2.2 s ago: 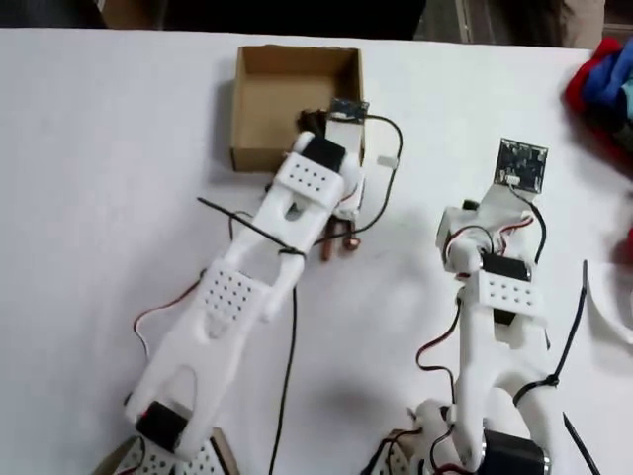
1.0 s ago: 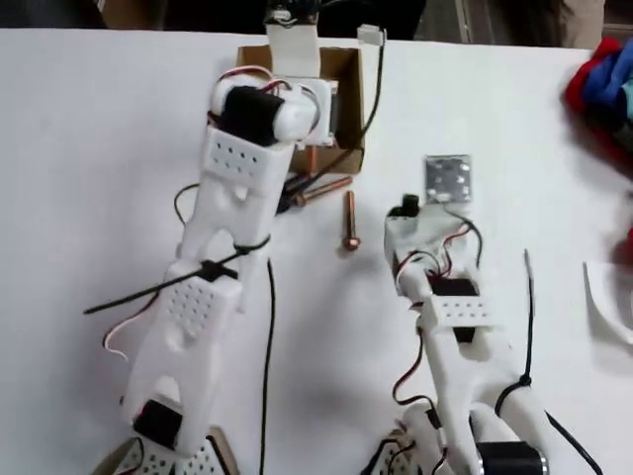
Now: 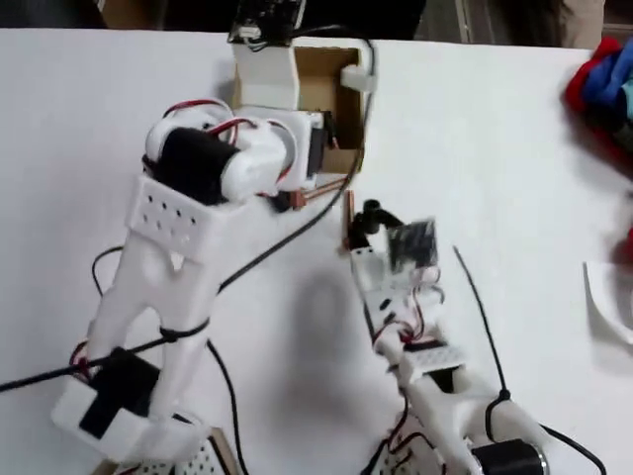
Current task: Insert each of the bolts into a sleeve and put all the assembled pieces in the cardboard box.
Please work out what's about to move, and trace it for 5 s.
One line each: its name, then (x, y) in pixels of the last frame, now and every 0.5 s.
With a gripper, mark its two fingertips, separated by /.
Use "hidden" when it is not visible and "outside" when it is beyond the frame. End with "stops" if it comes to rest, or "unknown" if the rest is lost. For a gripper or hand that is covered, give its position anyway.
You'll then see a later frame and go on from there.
copper bolt: (298, 172) (309, 134) (307, 121) (351, 131) (351, 143) (350, 157) (357, 170) (347, 196) (344, 199) (335, 180) (316, 126)
black sleeve: (371, 216) (360, 217) (368, 196) hidden hidden hidden hidden (346, 206) (343, 207) (334, 187) (316, 133)
left gripper: (290, 152)/(306, 153) (302, 118)/(318, 120) (298, 111)/(316, 116) (345, 119)/(363, 126) (345, 133)/(363, 141) (344, 147)/(361, 156) (351, 162)/(368, 171) (332, 185)/(351, 193) (290, 170)/(323, 171) (243, 174)/(281, 171) (189, 207)/(219, 202)
right gripper: (362, 217)/(380, 212) (350, 215)/(369, 210) (356, 197)/(379, 194) (334, 205)/(356, 200) (334, 208)/(356, 203) (334, 208)/(356, 203) (335, 208)/(357, 203) (335, 208)/(357, 203) (333, 206)/(354, 202) (324, 185)/(346, 180) (306, 133)/(327, 128)

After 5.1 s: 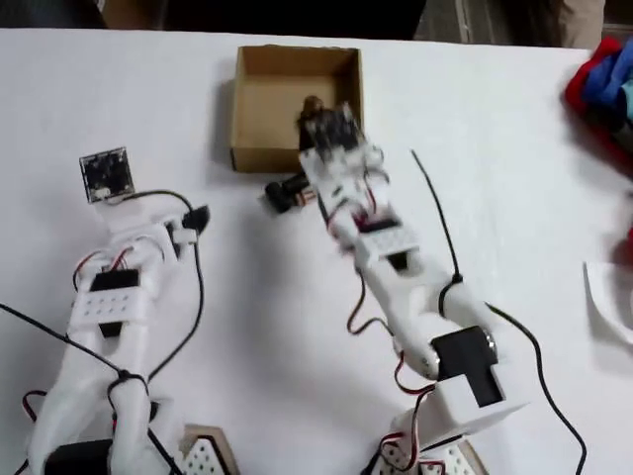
copper bolt: (313, 116) (320, 104) (314, 107) (298, 110) (297, 124) (274, 141) (270, 143) (267, 145) (265, 145) hidden hidden
black sleeve: (313, 123) hidden hidden hidden hidden (278, 142) (275, 145) (272, 147) hidden hidden hidden
left gripper: (178, 214)/(207, 208) (178, 213)/(206, 207) (178, 213)/(206, 207) (178, 213)/(206, 207) (178, 213)/(206, 207) (178, 213)/(206, 207) (178, 213)/(206, 207) (178, 213)/(206, 207) (155, 215)/(182, 206) (131, 218)/(155, 201) (131, 218)/(155, 201)
right gripper: (303, 123)/(323, 118) (310, 112)/(330, 109) (306, 115)/(324, 113) (290, 120)/(308, 116) (288, 132)/(306, 128) (288, 131)/(320, 122) (304, 136)/(336, 128) (321, 141)/(351, 134) (276, 204)/(302, 186) (267, 203)/(292, 183) (270, 202)/(287, 191)

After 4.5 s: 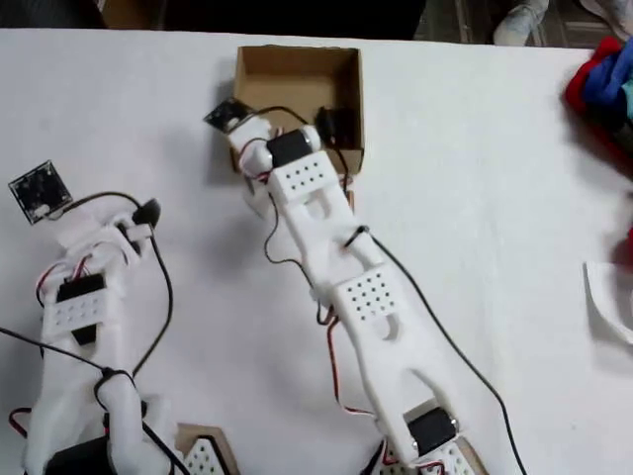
left gripper: (131, 218)/(155, 201) (131, 218)/(155, 201) (132, 217)/(157, 201) (174, 221)/(202, 218) (193, 232)/(227, 233) (229, 230)/(269, 235) (303, 222)/(342, 235) (316, 223)/(357, 238) (329, 223)/(372, 242) (337, 222)/(375, 240) (335, 219)/(359, 230)
right gripper: (267, 203)/(292, 183) (270, 202)/(287, 191) (273, 194)/(290, 183) (314, 144)/(331, 138) (348, 146)/(366, 142) (429, 198)/(446, 198) (476, 263)/(492, 267) (479, 264)/(495, 268) stops

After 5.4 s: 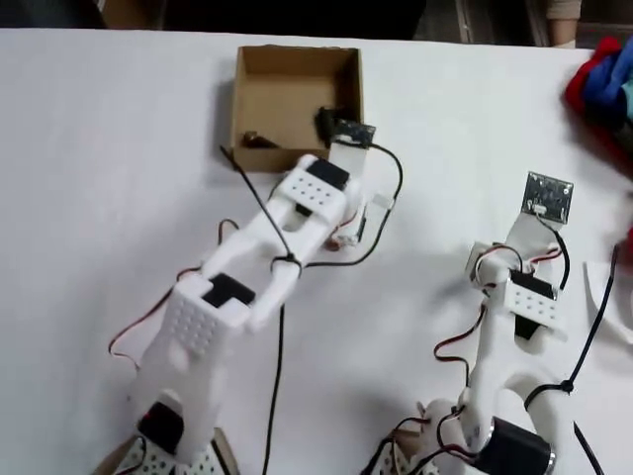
copper bolt: (339, 222) (293, 211) (256, 229) (244, 247) (244, 252) (243, 254) (243, 254) (243, 254) (243, 254) (242, 264) (241, 244)
left gripper: (333, 217)/(347, 223) (279, 208)/(286, 218) (239, 223)/(241, 236) (222, 219)/(229, 232) (214, 193)/(231, 204) (213, 204)/(244, 204) (217, 240)/(264, 222) (222, 268)/(280, 234) (222, 274)/(276, 242) (226, 265)/(262, 268) (225, 249)/(240, 258)

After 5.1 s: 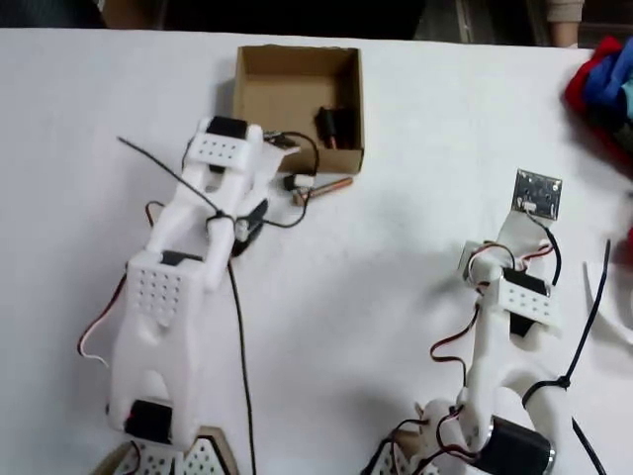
black sleeve: hidden hidden hidden hidden hidden hidden (450, 245) (426, 242) (406, 231) (384, 206) (365, 188)
copper bolt: (240, 240) (242, 240) (244, 239) (245, 238) (249, 237) (254, 236) (249, 219) (229, 197) (231, 188) (266, 158) (300, 133)
left gripper: (225, 245)/(235, 256) (228, 242)/(249, 257) (237, 232)/(255, 243) (243, 227)/(258, 237) (247, 227)/(261, 236) (250, 228)/(264, 236) (244, 209)/(257, 215) (223, 181)/(238, 184) (224, 172)/(241, 174) (258, 146)/(276, 150) (292, 124)/(311, 131)
right gripper: (477, 259)/(493, 263) (477, 259)/(493, 263) (477, 259)/(493, 263) (477, 259)/(493, 263) (469, 256)/(485, 260) (459, 252)/(475, 255) (442, 248)/(459, 250) (417, 245)/(435, 246) (396, 234)/(415, 233) (373, 207)/(394, 205) (354, 188)/(376, 185)

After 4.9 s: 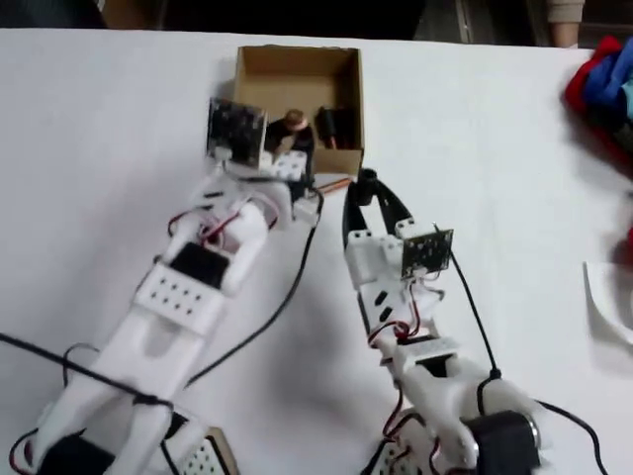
copper bolt: (294, 134) (327, 133) (362, 149) (369, 136) (374, 126) (370, 128) (366, 130) (364, 131) (366, 133) (367, 140) (362, 167)
left gripper: (285, 125)/(304, 131) (319, 123)/(339, 131) (357, 140)/(376, 148) (364, 125)/(383, 134) (368, 114)/(388, 123) (363, 116)/(383, 124) (359, 118)/(378, 125) (357, 120)/(376, 127) (360, 122)/(379, 129) (361, 130)/(379, 138) (354, 159)/(372, 168)

